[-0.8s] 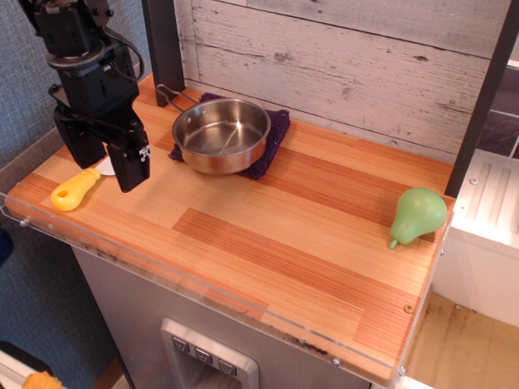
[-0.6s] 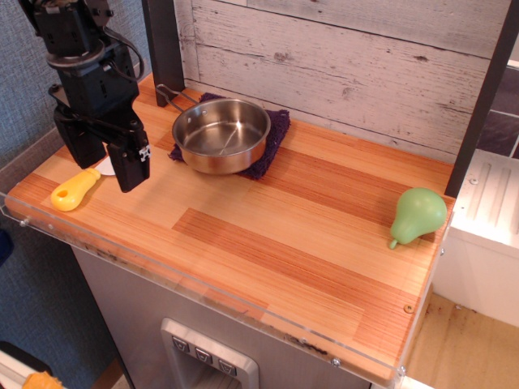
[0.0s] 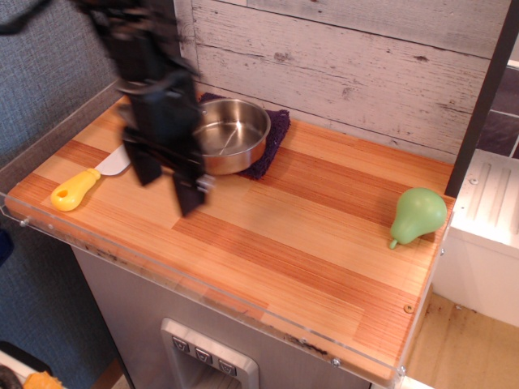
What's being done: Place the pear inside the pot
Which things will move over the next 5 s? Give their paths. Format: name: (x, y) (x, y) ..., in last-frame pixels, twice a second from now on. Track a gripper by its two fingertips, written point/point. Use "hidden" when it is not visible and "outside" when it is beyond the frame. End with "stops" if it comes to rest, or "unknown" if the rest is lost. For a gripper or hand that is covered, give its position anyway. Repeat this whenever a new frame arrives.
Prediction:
green pear: (418, 215) (418, 215) (418, 215) (418, 214) (415, 212) (411, 205) (389, 168) (327, 116) (245, 121) (219, 133) (220, 138)
black robot gripper: (148, 183)/(187, 215) (259, 218)/(295, 258) (323, 229)/(369, 268) (356, 235)/(408, 271) (367, 230)/(411, 259) (374, 228)/(404, 246) (351, 192)/(378, 207) (286, 140)/(316, 153) (205, 124)/(237, 135) (171, 122)/(217, 137) (158, 136)/(209, 155)

